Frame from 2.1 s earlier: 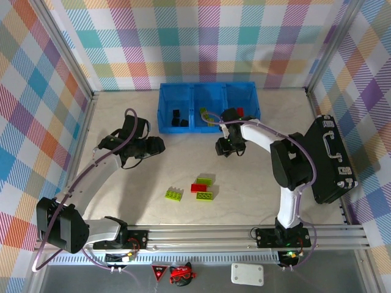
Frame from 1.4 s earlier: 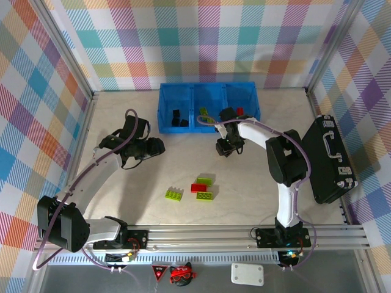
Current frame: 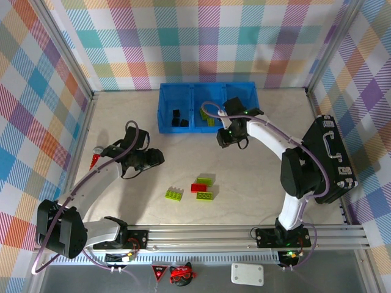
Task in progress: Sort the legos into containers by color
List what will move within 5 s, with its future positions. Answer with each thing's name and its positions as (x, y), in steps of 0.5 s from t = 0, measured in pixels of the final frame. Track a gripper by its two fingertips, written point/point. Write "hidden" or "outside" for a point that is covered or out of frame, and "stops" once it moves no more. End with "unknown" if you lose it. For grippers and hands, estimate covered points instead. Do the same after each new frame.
black lego brick: (225, 143) (195, 125) (184, 118) hidden hidden hidden (176, 120) stops
robot's left gripper: (153, 163)/(161, 160) (151, 169)/(160, 165) (150, 169)/(159, 166) (149, 172)/(158, 169) (149, 173)/(158, 169) (152, 175)/(162, 172) (158, 184)/(174, 183) (164, 188)/(182, 191) (166, 193)/(182, 196) stops
robot's right gripper: (221, 142)/(227, 141) (190, 120)/(196, 118) (175, 111)/(180, 109) (170, 117)/(176, 113) (170, 119)/(178, 112) (174, 110)/(184, 103) (197, 128)/(207, 122) (220, 135)/(231, 131) (222, 137)/(234, 133) stops

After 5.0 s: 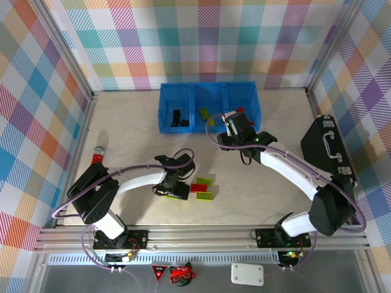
blue three-compartment bin: (210, 107) (210, 107) (210, 107) (210, 107) (210, 107) (210, 107) (210, 107) (210, 107) (211, 105) (206, 104) (201, 105)
black lego brick: (177, 114) (177, 114) (177, 114) (177, 114) (177, 114) (177, 114) (177, 114) (177, 113) (178, 113) (173, 113) (169, 114)
red lego brick: (240, 114) (240, 114) (240, 114) (240, 114) (240, 114) (240, 114) (240, 114) (241, 113) (241, 110) (236, 109) (232, 110)
red lego brick: hidden hidden hidden hidden hidden (232, 118) (232, 118) (233, 118) (234, 116) (228, 115) (224, 115)
red lego brick: (245, 122) (245, 122) (245, 122) (245, 122) (245, 122) hidden (245, 122) (246, 121) (247, 119) (241, 117) (237, 118)
robot's left gripper: (165, 193)/(182, 197) (166, 193)/(183, 197) (165, 193)/(182, 197) (168, 195)/(182, 198) (169, 191)/(183, 194) (185, 158)/(199, 161) (203, 125)/(217, 127) (205, 116)/(218, 118) (208, 112)/(222, 116) (202, 111)/(218, 115) (199, 111)/(214, 114)
robot's right gripper: (222, 139)/(234, 134) (222, 139)/(234, 134) (222, 139)/(234, 135) (222, 139)/(234, 135) (224, 139)/(236, 135) (236, 143)/(249, 140) (243, 147)/(256, 145) (244, 149)/(257, 147) (246, 152)/(259, 150) (245, 152)/(258, 150) (238, 154)/(251, 152)

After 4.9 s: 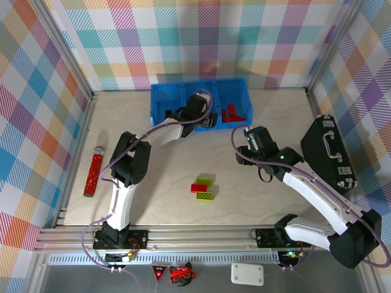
red lego brick: (199, 188) (199, 188) (199, 188) (199, 188) (197, 188) (196, 188) (198, 184) (209, 164) (220, 145) (229, 125) (233, 113)
robot's left gripper: (197, 113)/(212, 117) (195, 111)/(209, 113) (166, 137)/(181, 136) (153, 142)/(168, 140) (151, 143)/(167, 141) (148, 144)/(164, 142) (147, 143)/(163, 142) (146, 148)/(162, 147) (146, 151)/(162, 150) (148, 151)/(163, 149) (150, 150)/(165, 148)
robot's right gripper: (240, 152)/(253, 151) (228, 159)/(239, 158) (207, 170)/(219, 170) (192, 183)/(211, 184) (189, 188)/(208, 189) (189, 190)/(205, 190) (188, 187)/(203, 188) (193, 170)/(207, 171) (214, 150)/(227, 152) (223, 125)/(235, 127) (228, 107)/(240, 111)

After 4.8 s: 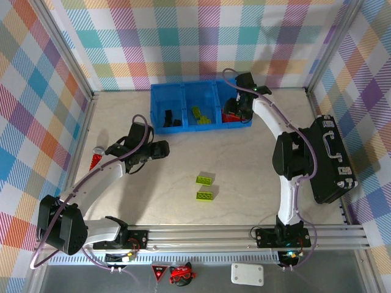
robot's left gripper: (150, 150)/(165, 148) (151, 150)/(166, 148) (152, 151)/(167, 149) (158, 153)/(173, 152) (176, 158)/(192, 159) (192, 169)/(209, 173) (194, 178)/(210, 181) (196, 177)/(213, 180) (196, 180)/(212, 182) (198, 180)/(211, 182) (199, 174)/(212, 176)
robot's right gripper: (227, 113)/(239, 115) (227, 106)/(238, 111) (228, 107)/(240, 116) (227, 105)/(240, 114) (228, 117)/(242, 124) (241, 123)/(256, 131) (247, 127)/(262, 134) stops

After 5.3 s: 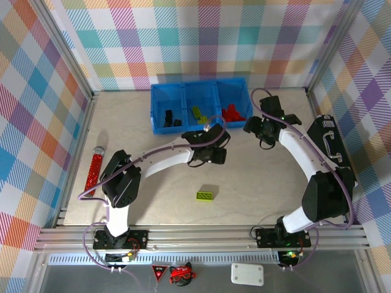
blue three-compartment bin: (201, 105) (201, 105) (201, 105) (201, 105) (199, 110) (197, 116) (195, 121) stops
green lego brick: (204, 121) hidden (204, 121) (204, 121) (202, 127) (200, 132) (192, 140) stops
green lego brick: hidden hidden (207, 113) (208, 110) (204, 116) (201, 122) (200, 126) stops
red lego brick: (231, 114) (231, 114) (231, 114) (231, 114) (231, 119) (230, 124) (227, 131) stops
black lego brick: (168, 120) (168, 120) hidden hidden hidden hidden (161, 138) stops
black lego brick: (169, 114) (169, 114) (169, 114) (169, 114) hidden hidden hidden (161, 131) hidden hidden hidden
black lego brick: (167, 125) (167, 125) hidden hidden hidden hidden (159, 143) stops
black lego brick: (177, 123) hidden hidden hidden hidden (173, 134) (170, 141) stops
green lego brick: (196, 112) hidden hidden hidden hidden (193, 124) (190, 129) stops
green lego brick: (203, 119) hidden (203, 119) (203, 119) (202, 124) (200, 129) (199, 136) stops
red lego brick: (232, 110) (232, 110) (232, 110) (232, 110) (230, 115) (229, 120) (227, 125) stops
red lego brick: (224, 115) (224, 115) (224, 115) (224, 115) (223, 120) (222, 125) (219, 131) stops
red lego brick: (237, 118) (237, 118) (237, 118) (237, 118) (236, 124) (236, 129) (235, 134) stops
robot's left gripper: (206, 154)/(219, 156) (202, 127)/(215, 129) (195, 109)/(208, 109) (197, 105)/(210, 106) (197, 103)/(212, 106) (193, 113)/(209, 114) (192, 115)/(208, 115) (193, 115)/(207, 114) (164, 124)/(178, 121) (156, 130)/(170, 127) (155, 131)/(170, 128)
robot's right gripper: (249, 129)/(263, 136) (252, 132)/(267, 140) (254, 134)/(269, 141) (255, 135)/(269, 142) (256, 135)/(270, 142) (244, 140)/(258, 145) (228, 149)/(242, 151) (219, 163)/(233, 163) (209, 198)/(218, 187) (206, 205)/(206, 191) (204, 199)/(204, 191)

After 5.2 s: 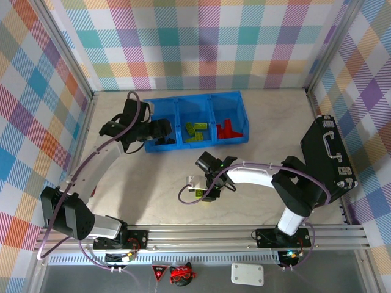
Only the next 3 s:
green lego brick: (203, 194) (192, 158) (193, 128) (202, 129) stops
robot's left gripper: (153, 132)/(167, 128) (129, 146)/(144, 140) (114, 162)/(133, 152) (106, 159)/(126, 149) (110, 147)/(130, 141) (119, 147)/(139, 143) (123, 147)/(143, 145)
robot's right gripper: (204, 199)/(203, 191) (192, 163)/(194, 157) (192, 133)/(198, 125) (208, 136)/(222, 122) (257, 149)/(278, 147) (259, 143)/(280, 143) (259, 140)/(279, 141)

